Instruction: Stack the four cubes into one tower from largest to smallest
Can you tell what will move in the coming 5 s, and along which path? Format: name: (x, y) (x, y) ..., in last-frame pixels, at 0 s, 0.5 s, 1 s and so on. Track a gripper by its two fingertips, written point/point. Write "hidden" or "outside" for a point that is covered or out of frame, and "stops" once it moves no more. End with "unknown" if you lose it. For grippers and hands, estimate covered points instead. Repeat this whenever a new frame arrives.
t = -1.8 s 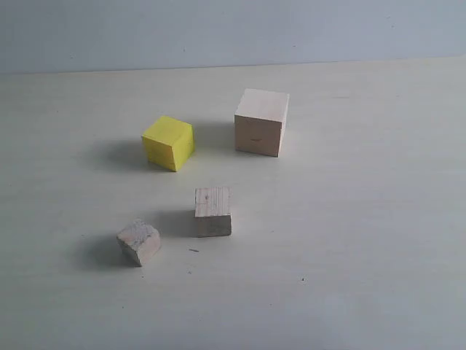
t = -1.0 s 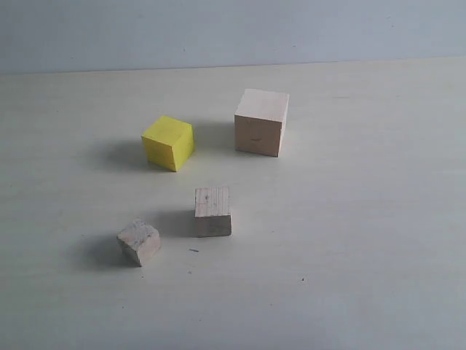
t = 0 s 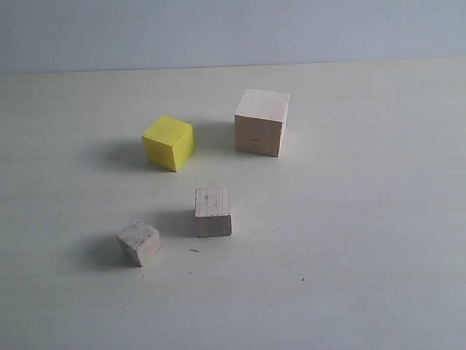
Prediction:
large wooden cube: (261, 122) (261, 122) (261, 122) (261, 122) (261, 122) (261, 122) (261, 122) (261, 122) (261, 122) (260, 124) (238, 158)
robot's right gripper: outside outside (421, 15)/(421, 15) outside (325, 17)/(326, 17) (383, 7)/(383, 6) (370, 57)/(370, 57) (367, 56)/(367, 56) (334, 49)/(335, 49) (271, 85)/(271, 85) (222, 128)/(222, 128)

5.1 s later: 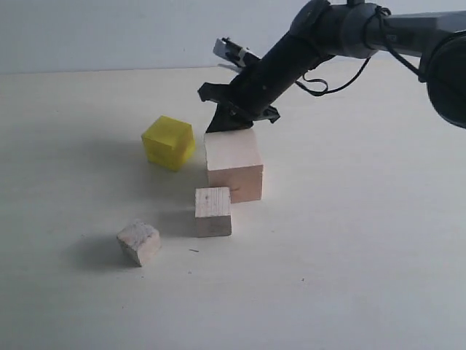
large wooden cube: (233, 166) (232, 173) (232, 173) (232, 173) (224, 174) (217, 175) (210, 176) (210, 176) (216, 172) stops
robot's right gripper: (212, 138)/(212, 138) (231, 111)/(231, 111) (300, 116)/(300, 116) (262, 160)/(263, 160) (242, 163)/(242, 163) (234, 135)/(234, 135) (168, 128)/(168, 128) (158, 164)/(159, 164) (174, 179)/(174, 179) (177, 161)/(178, 161) (190, 157)/(190, 157)

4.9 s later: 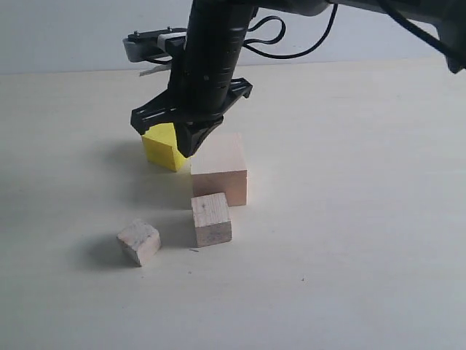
large wooden cube: (218, 171) (218, 171) (218, 169) (218, 162) stops
robot's left gripper: outside outside outside outside outside outside outside outside outside (67, 103)/(110, 95) (123, 107)/(161, 116)
robot's right gripper: (184, 153)/(184, 153) (226, 195)/(226, 194) (217, 194)/(217, 194) (218, 185)/(218, 185) (212, 181)/(212, 181) (219, 171)/(219, 171) (210, 160)/(211, 160) outside outside outside (380, 11)/(380, 11)

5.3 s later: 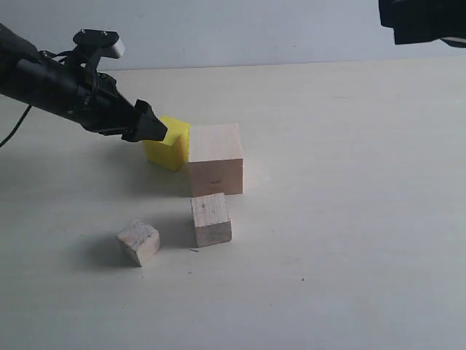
yellow cube: (168, 143) (168, 143) (168, 143) (168, 143) (169, 143) (171, 143) (167, 128) (159, 91) (192, 76) (206, 106) (215, 117)
robot's left gripper: (128, 121)/(163, 133) (138, 115)/(177, 132) (137, 127)/(175, 144) (139, 129)/(177, 145) (148, 131)/(185, 145) (154, 135)/(184, 146) (149, 115)/(180, 128) (144, 71)/(166, 103) (188, 53)/(192, 91) (201, 91)/(198, 123) (213, 94)/(206, 129)
robot's right gripper: (380, 12)/(380, 12) (380, 12)/(380, 12) (380, 12)/(380, 12) (380, 12)/(380, 12) (380, 12)/(380, 12) (381, 17)/(381, 16) (381, 18)/(381, 18) (381, 21)/(381, 21) (380, 31)/(380, 31) (377, 39)/(377, 38) (377, 39)/(377, 39)

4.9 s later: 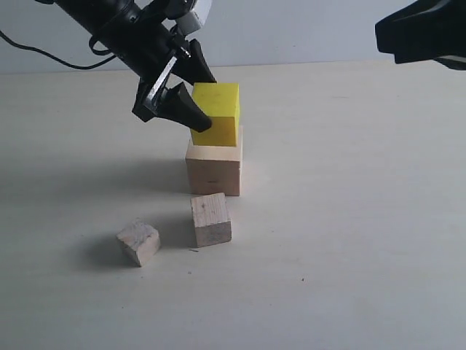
yellow cube: (215, 114) (215, 125) (216, 125) (218, 120) (217, 124) (215, 128) stops
robot's left gripper: (214, 96)/(206, 130) (212, 106)/(206, 139) (213, 106)/(206, 139) (216, 102)/(210, 135) (214, 107)/(207, 140) (214, 102)/(208, 142) (206, 86)/(204, 126) (194, 59)/(193, 66) (139, 47)/(140, 47) (139, 87)/(140, 87) (139, 86)/(140, 87)
robot's right gripper: (377, 39)/(377, 39) (376, 40)/(376, 40) (376, 40)/(376, 40) (376, 40)/(376, 40) (376, 42)/(377, 42) (378, 47)/(378, 47) (378, 48)/(378, 48) (372, 69)/(372, 69) (334, 123)/(334, 123) (270, 148)/(270, 148) (255, 148)/(255, 148)

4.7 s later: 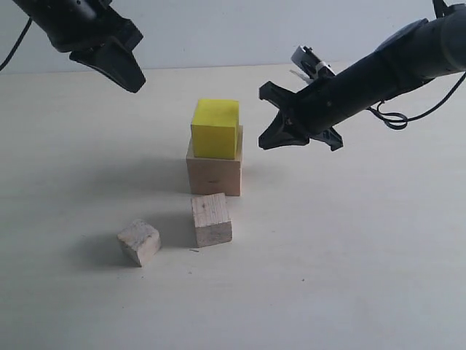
robot's left gripper: (139, 87)/(140, 87) (140, 86)/(140, 87) (140, 86)/(140, 87) (140, 86)/(140, 87) (140, 86)/(140, 87) (140, 86)/(140, 87) (131, 97)/(132, 98) (83, 98)/(84, 98) (51, 136)/(52, 137) (52, 147)/(52, 147) (52, 146)/(52, 146)
robot's right gripper: (263, 145)/(263, 145) (252, 141)/(252, 141) (249, 137)/(249, 137) (246, 131)/(246, 131) (244, 141)/(244, 141) (251, 129)/(251, 129) (310, 53)/(311, 53) (249, 143)/(249, 143) (234, 194)/(234, 194) (210, 240)/(211, 240) (211, 209)/(211, 209)

